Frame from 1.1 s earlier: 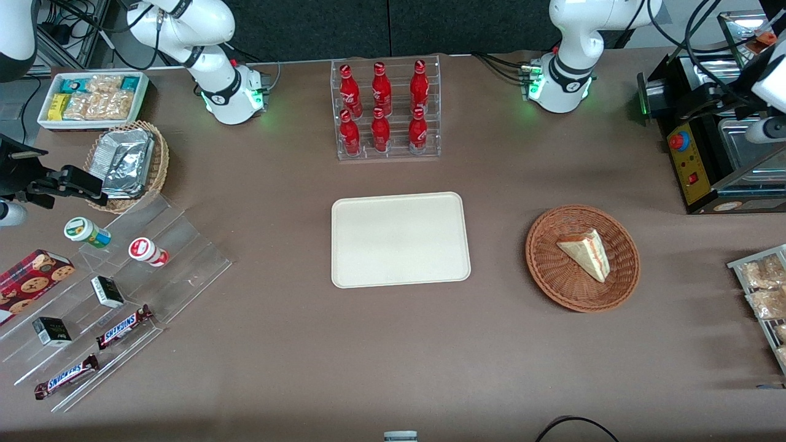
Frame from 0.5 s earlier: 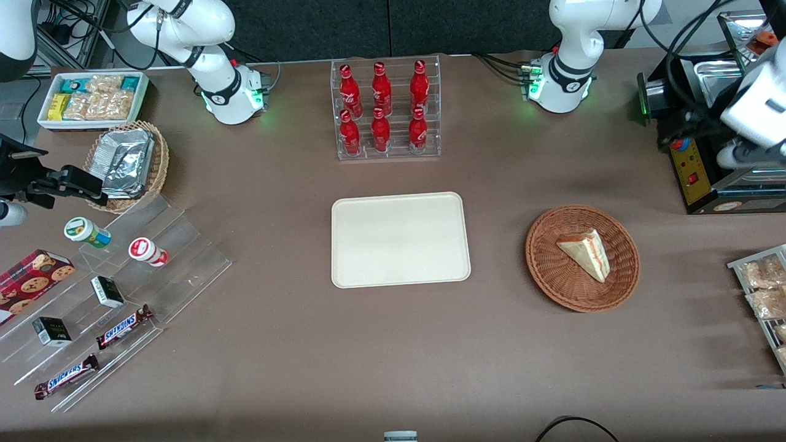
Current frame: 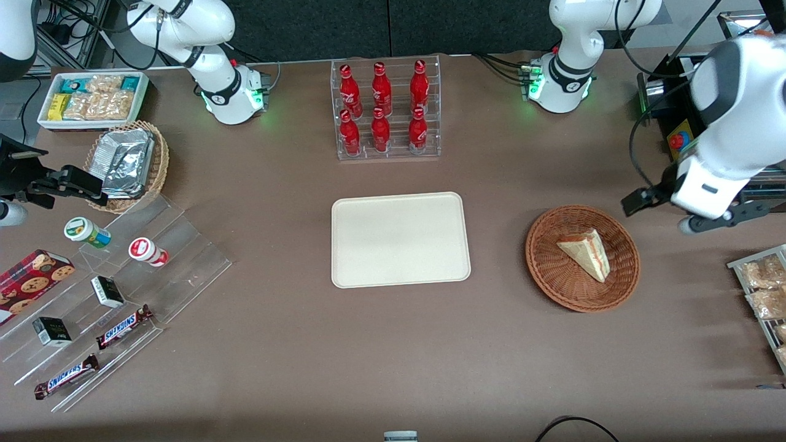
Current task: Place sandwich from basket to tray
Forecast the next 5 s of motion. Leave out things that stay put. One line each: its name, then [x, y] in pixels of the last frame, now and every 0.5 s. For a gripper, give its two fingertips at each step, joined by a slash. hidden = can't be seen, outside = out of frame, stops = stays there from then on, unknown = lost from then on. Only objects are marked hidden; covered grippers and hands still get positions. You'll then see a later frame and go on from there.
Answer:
triangular sandwich: [587, 253] [587, 253] [587, 253] [587, 253] [588, 252] [602, 244] [530, 241] [471, 239] [412, 237] [396, 236] [396, 234]
gripper: [628, 213]/[668, 202] [599, 247]/[624, 226] [583, 252]/[606, 230] [576, 254]/[598, 233] [581, 250]/[590, 242] [599, 232]/[604, 228] [520, 216]/[527, 214] [427, 224]/[433, 223] [397, 222]/[403, 222] [395, 221]/[402, 221] [384, 226]/[413, 224]

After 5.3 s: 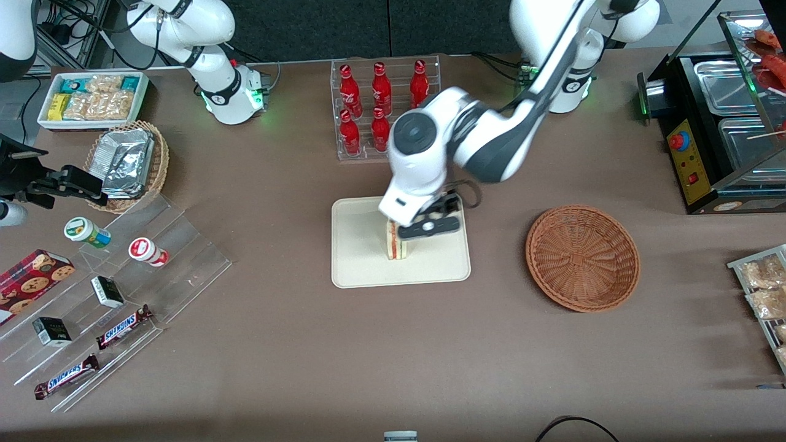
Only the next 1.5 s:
gripper: [407, 223]/[444, 216] [508, 197]/[553, 183] [611, 166]/[663, 158] [657, 142]/[712, 138]

